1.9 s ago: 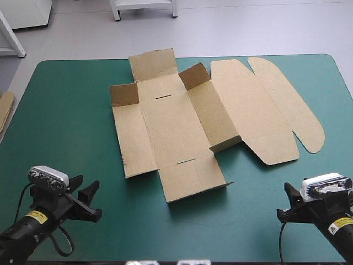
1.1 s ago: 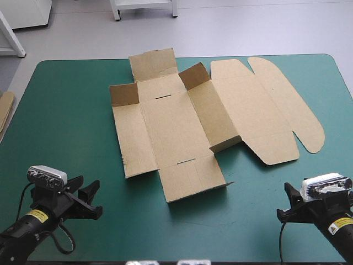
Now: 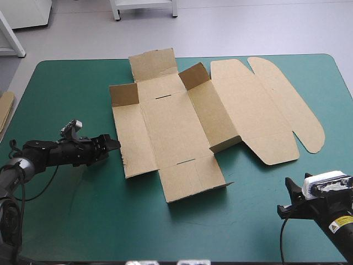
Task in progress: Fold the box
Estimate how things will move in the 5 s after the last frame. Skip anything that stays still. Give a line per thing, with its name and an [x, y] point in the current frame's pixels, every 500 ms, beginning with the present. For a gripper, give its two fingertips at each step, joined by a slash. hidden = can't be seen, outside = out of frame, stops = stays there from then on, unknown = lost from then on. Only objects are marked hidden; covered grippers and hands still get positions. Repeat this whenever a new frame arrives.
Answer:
brown cardboard box: [210, 120] [210, 120] [210, 120] [211, 119] [215, 119] [222, 150] [189, 162] [190, 166] [195, 170] [199, 174] [200, 174]
left gripper: [120, 145]/[109, 154] [128, 145]/[120, 155] [136, 138]/[130, 147] [141, 142]/[138, 145] [143, 138]/[140, 140] [136, 131]/[134, 134] [115, 126]/[113, 127] [133, 121]/[132, 123] [155, 116]/[155, 120] [174, 111]/[174, 117] [175, 110]/[175, 116]
right gripper: [287, 178]/[307, 174] [287, 179]/[306, 175] [288, 177]/[308, 172] [288, 176]/[308, 172] [288, 176]/[308, 172] [288, 176]/[308, 172] [288, 176]/[308, 172] [288, 177]/[307, 173] [288, 177]/[306, 174] [286, 174]/[304, 172] [280, 151]/[296, 147]

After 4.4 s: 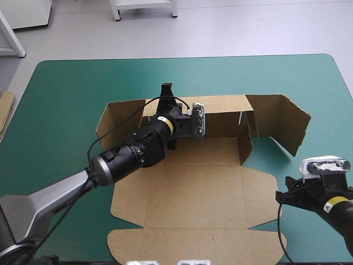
right gripper: [287, 178]/[306, 176] [281, 155]/[297, 151] [275, 132]/[288, 126] [269, 110]/[281, 104] [263, 94]/[276, 89] [259, 85]/[273, 81] [259, 96]/[273, 91] [257, 108]/[269, 101] [255, 119]/[265, 111] [250, 133]/[259, 120] [242, 134]/[254, 118]

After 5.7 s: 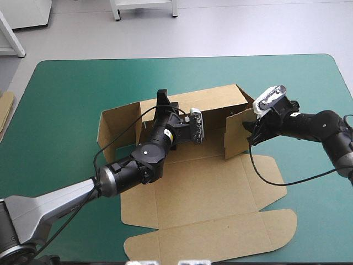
brown cardboard box: [199, 175] [202, 172] [201, 171] [202, 169] stops
left gripper: [176, 108]/[176, 114] [176, 108]/[176, 114] [176, 108]/[176, 114] [176, 108]/[176, 114] [175, 108]/[175, 114] [173, 107]/[173, 113] [173, 107]/[173, 113] [173, 107]/[173, 113] [174, 106]/[174, 115] [175, 104]/[175, 120] [190, 105]/[187, 125]
right gripper: [243, 124]/[255, 110] [246, 115]/[260, 103] [236, 119]/[252, 107] [230, 116]/[247, 104] [226, 111]/[244, 100] [224, 109]/[240, 99] [220, 111]/[239, 98] [224, 106]/[240, 97] [227, 103]/[239, 98] [229, 102]/[237, 98] [229, 102]/[236, 99]

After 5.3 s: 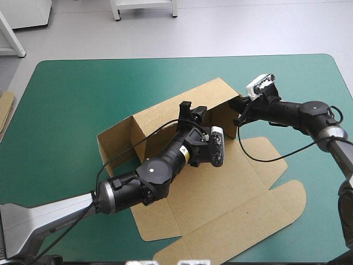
brown cardboard box: [200, 168] [200, 168] [204, 168] [210, 168] [228, 168] [223, 172] [218, 174] stops
left gripper: [205, 108]/[199, 127] [184, 66]/[173, 82] [116, 75]/[105, 86] [49, 96]/[40, 102] [53, 104]/[44, 109] [58, 106]/[48, 112] [60, 107]/[51, 113] stops
right gripper: [229, 103]/[236, 99] [229, 103]/[237, 100] [233, 103]/[240, 100] [239, 101]/[245, 99] [256, 93]/[262, 91] [251, 96]/[257, 94] [245, 97]/[255, 95] [245, 99]/[258, 96] [247, 109]/[261, 106] [250, 119]/[263, 115] [250, 117]/[258, 115]

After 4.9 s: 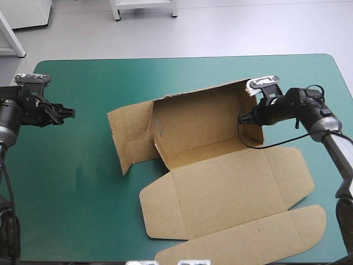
brown cardboard box: [218, 173] [227, 164] [222, 163] [218, 163] [218, 163] [217, 161] [216, 150] [214, 139] [216, 131] [227, 132] [235, 133]
left gripper: [62, 108]/[52, 114] [62, 109]/[52, 115] [63, 110]/[54, 116] [65, 111]/[55, 117] [65, 111]/[55, 117] [68, 111]/[60, 117] [85, 109]/[79, 114] [101, 108]/[97, 112] [118, 105]/[117, 108] [140, 96]/[140, 100] [160, 90]/[160, 94]
right gripper: [249, 119]/[257, 116] [259, 105]/[265, 103] [255, 99]/[264, 97] [252, 95]/[265, 91] [248, 105]/[262, 102] [246, 109]/[258, 106] [255, 95]/[265, 92] [264, 81]/[272, 78] [271, 70]/[277, 68] [271, 72]/[277, 69] [270, 73]/[276, 71]

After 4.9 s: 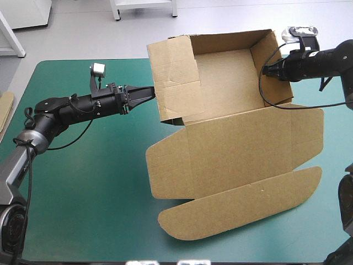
brown cardboard box: [235, 132] [234, 135] [223, 143] [207, 148] [199, 152] [198, 159] [194, 165] [193, 170] [193, 170] [193, 165] [192, 161]
left gripper: [156, 90]/[156, 94] [168, 88]/[168, 92] [164, 85]/[164, 88] [153, 98]/[151, 102] [147, 104]/[138, 106] [147, 111]/[136, 111] [145, 115]/[138, 115] [147, 120]/[141, 120] [149, 119]/[142, 119] [151, 111]/[141, 111] [150, 103]/[137, 103]
right gripper: [270, 73]/[276, 71] [268, 74]/[274, 72] [254, 82]/[260, 80] [239, 88]/[246, 86] [233, 94]/[239, 92] [232, 102]/[238, 100] [230, 111]/[236, 110] [229, 117]/[236, 116] [229, 118]/[236, 117] [229, 111]/[242, 110] [232, 104]/[247, 102]

